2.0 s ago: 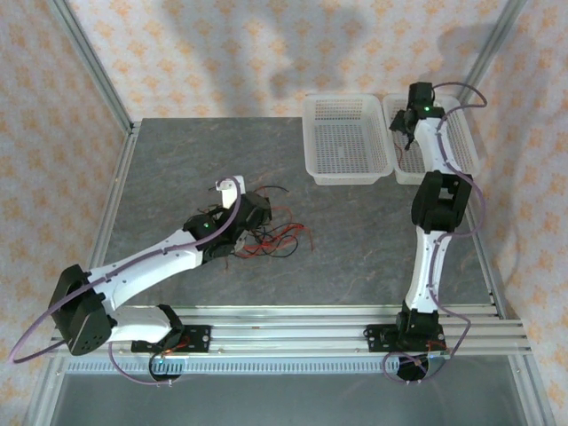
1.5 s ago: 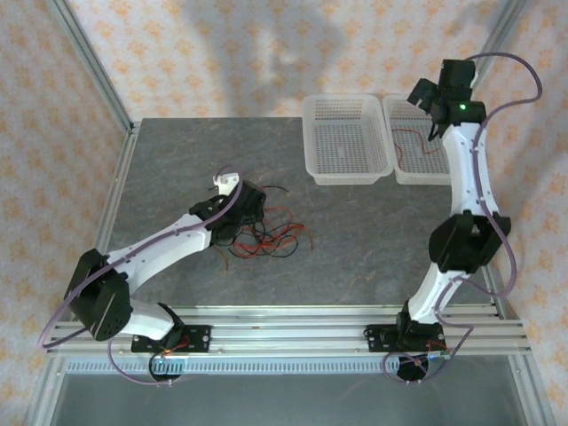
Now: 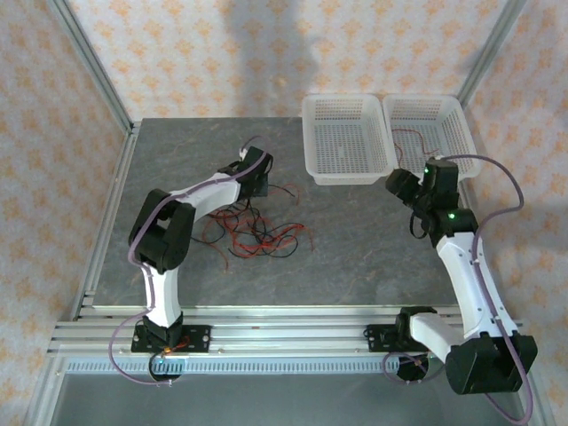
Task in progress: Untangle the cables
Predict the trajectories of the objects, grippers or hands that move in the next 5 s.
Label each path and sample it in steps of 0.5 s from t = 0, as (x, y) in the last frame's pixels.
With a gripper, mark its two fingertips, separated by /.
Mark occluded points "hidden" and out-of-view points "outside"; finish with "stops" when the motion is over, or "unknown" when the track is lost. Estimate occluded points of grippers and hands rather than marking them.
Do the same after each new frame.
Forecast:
short red cable: (270, 194) (268, 177) (275, 164) (282, 151) (285, 153) (288, 156) (307, 151) (351, 132) (395, 113) (422, 124) (421, 140)
robot's left gripper: (252, 184)/(252, 184) (255, 155)/(255, 155) (265, 135)/(265, 135) (273, 130)/(273, 130) (291, 146)/(291, 146) (291, 146)/(291, 146) (281, 164)/(283, 164) (268, 173)/(290, 175) (250, 185)/(273, 186) (241, 194)/(264, 193) (237, 199)/(260, 197)
robot's right gripper: (395, 178)/(415, 191) (335, 191)/(352, 199) (294, 205)/(309, 210) (313, 185)/(335, 181) (309, 168)/(330, 151) (313, 164)/(322, 156) (340, 136)/(341, 135) (393, 104)/(394, 104) (454, 98)/(454, 99) (438, 121)/(439, 121) (420, 138)/(435, 147)

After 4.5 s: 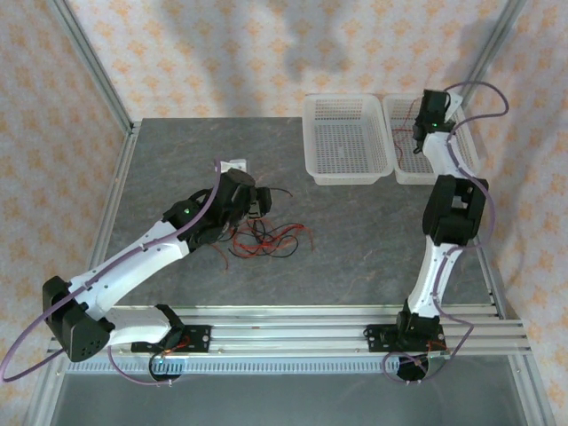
short red cable: (422, 124) (421, 140) (420, 153) stops
short black cable: (263, 209) (263, 209) (263, 209) (263, 209) (263, 209) (263, 207) (272, 174) (284, 134) (296, 132) (300, 129) (320, 114)
long red cable: (263, 237) (263, 237) (263, 237) (263, 237) (263, 237) (263, 237) (265, 213) (270, 186) (266, 204) (265, 209) (265, 209)
short black cable: (264, 237) (264, 237) (264, 237) (264, 237) (264, 237) (264, 237) (261, 215) (252, 191) (260, 201) stops
long red cable: (253, 235) (253, 235) (253, 235) (253, 235) (253, 235) (253, 235) (253, 217) (258, 195) (258, 211) stops
long black cable: (236, 231) (236, 231) (236, 231) (236, 231) (236, 231) (236, 231) (233, 223) (232, 216) (238, 218) stops
robot's left gripper: (241, 194)/(264, 193) (237, 199)/(260, 197) (227, 205)/(250, 201) (237, 206)/(253, 205) (245, 198)/(258, 198) (253, 198)/(254, 198) (254, 176)/(254, 176) (270, 124)/(270, 124) (280, 127)/(280, 127) (279, 121)/(279, 121) (300, 90)/(300, 90)
robot's right gripper: (438, 122)/(439, 122) (420, 138)/(436, 147) (418, 127)/(445, 143) (413, 147)/(439, 162) (400, 173)/(423, 185) (401, 179)/(421, 191) (397, 182)/(416, 192) (386, 179)/(403, 188) (308, 190)/(322, 193) (292, 197)/(305, 202) (312, 227)/(325, 233)

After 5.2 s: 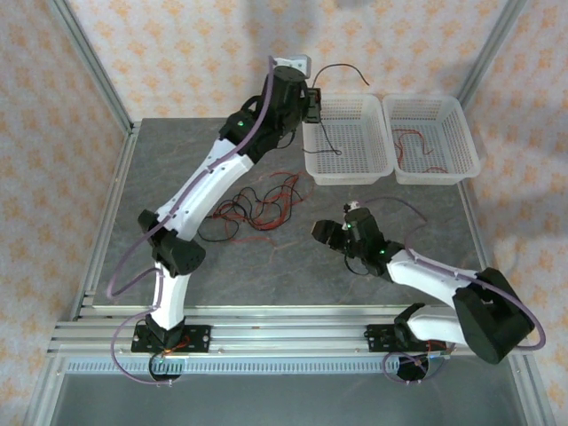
short black cable: (328, 108) (339, 128) (343, 147) (343, 154) stops
long red cable: (265, 209) (265, 209) (265, 209) (265, 209) (265, 209) (265, 209) (265, 209) (265, 209) (269, 206) (275, 199) (283, 191)
short black cable: (263, 203) (263, 203) (263, 203) (263, 203) (263, 203) (263, 203) (263, 203) (263, 203) (263, 203) (263, 197) (271, 193)
robot's left gripper: (311, 93)/(311, 93) (328, 100)/(328, 100) (330, 143)/(334, 144) (325, 139)/(341, 142) (291, 102)/(314, 103) (245, 147)/(268, 146) (231, 158)/(253, 155) (226, 163)/(248, 160) (230, 194)/(250, 191) (234, 207)/(253, 205) (257, 203)/(275, 202)
robot's right gripper: (315, 228)/(329, 234) (321, 230)/(334, 236) (322, 232)/(336, 239) (323, 234)/(337, 241) (298, 231)/(313, 235) (267, 213)/(281, 216) (259, 206)/(270, 209) (267, 207)/(267, 207) (267, 179)/(267, 179) (271, 181)/(271, 181) (283, 160)/(283, 160)

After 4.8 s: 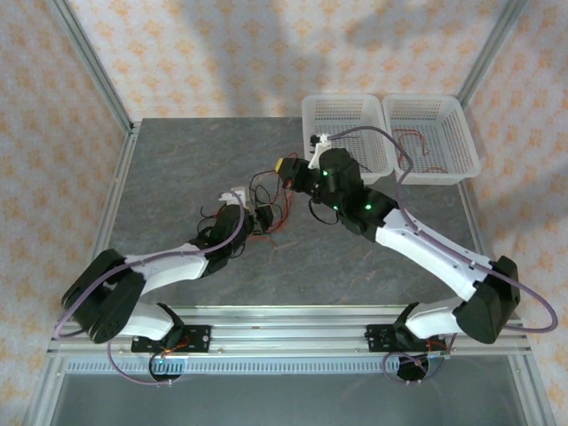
long red cable: (278, 193) (292, 186) (326, 156) (382, 136) (430, 119) (446, 118) (434, 131) (431, 141) (429, 147) stops
short black cable: (265, 192) (283, 195) (276, 199) (275, 201) stops
robot's left gripper: (249, 208)/(267, 206) (265, 198)/(281, 197) (254, 216)/(270, 213) (250, 221)/(265, 217) (245, 229)/(260, 225) (241, 223)/(261, 218) (236, 214)/(257, 209) (234, 214)/(255, 208) (235, 212)/(256, 206) (236, 210)/(258, 204) (239, 215)/(262, 209)
robot's right gripper: (280, 163)/(280, 163) (295, 156)/(295, 156) (334, 100)/(334, 100) (386, 32)/(386, 32) outside outside (438, 62)/(438, 62) (417, 107)/(417, 107) (407, 129)/(407, 129) (404, 133)/(414, 143) (413, 142)/(428, 154)

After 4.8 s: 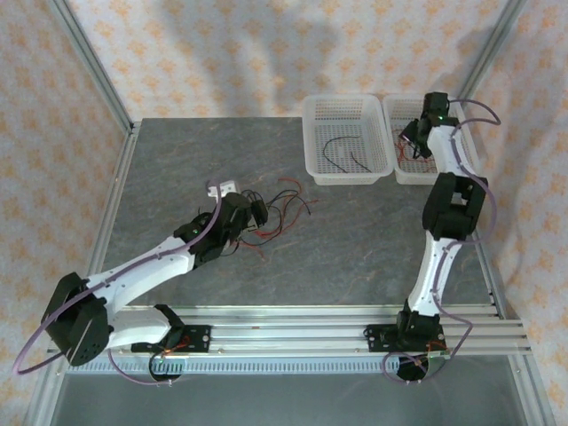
short black cable: (273, 203) (273, 203) (273, 203) (273, 203) (273, 197) (288, 167) (306, 146) (326, 136) (339, 132) (339, 144) (338, 156)
robot's left gripper: (237, 213)/(260, 206) (240, 218)/(262, 212) (259, 204)/(277, 202) (260, 206)/(272, 207) (266, 201)/(266, 201) (284, 157)/(284, 157) (295, 130)/(295, 130) (318, 123)/(318, 123) (337, 115)/(338, 115) (339, 138)/(340, 138) (338, 133)/(353, 136)
robot's right gripper: (407, 138)/(421, 149) (408, 161)/(423, 172) (389, 190)/(403, 199) (390, 193)/(404, 202) (392, 191)/(405, 200) (370, 194)/(383, 202) (346, 192)/(359, 198) (350, 187)/(361, 193) (358, 195)/(370, 201) (358, 203)/(369, 209) (358, 203)/(370, 210)

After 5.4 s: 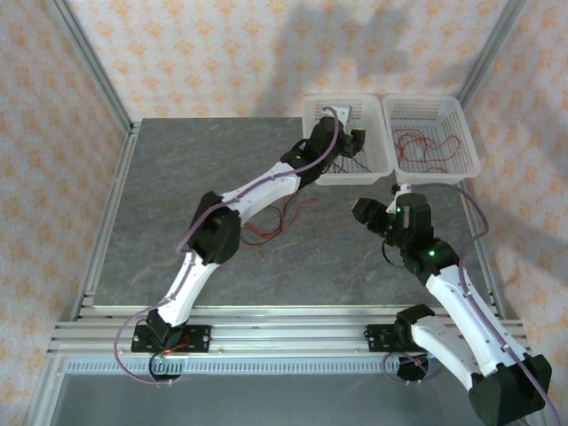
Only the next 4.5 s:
long red cable: (264, 220) (264, 220) (264, 220) (264, 220) (264, 219) (264, 218) (267, 211) (271, 199) (272, 184) (273, 170)
long black cable: (242, 220) (242, 220) (242, 220) (242, 220) (244, 221) (246, 222) (250, 222) (255, 221) (262, 224) (270, 227)
robot's left gripper: (337, 126)/(358, 129) (284, 126)/(308, 127) (244, 171)/(268, 170) (229, 183)/(252, 180) (226, 184)/(250, 180) (227, 188)/(250, 185) (237, 208)/(257, 207) (252, 201)/(273, 205) (231, 187)/(254, 186) (226, 200)/(246, 197)
robot's right gripper: (357, 204)/(369, 211) (317, 222)/(330, 227) (287, 216)/(296, 218) (281, 210)/(288, 211) (284, 213)/(287, 214) (282, 209)/(282, 209) (280, 178)/(280, 178) (276, 171)/(276, 171) (280, 159)/(280, 159) (296, 126)/(296, 126)

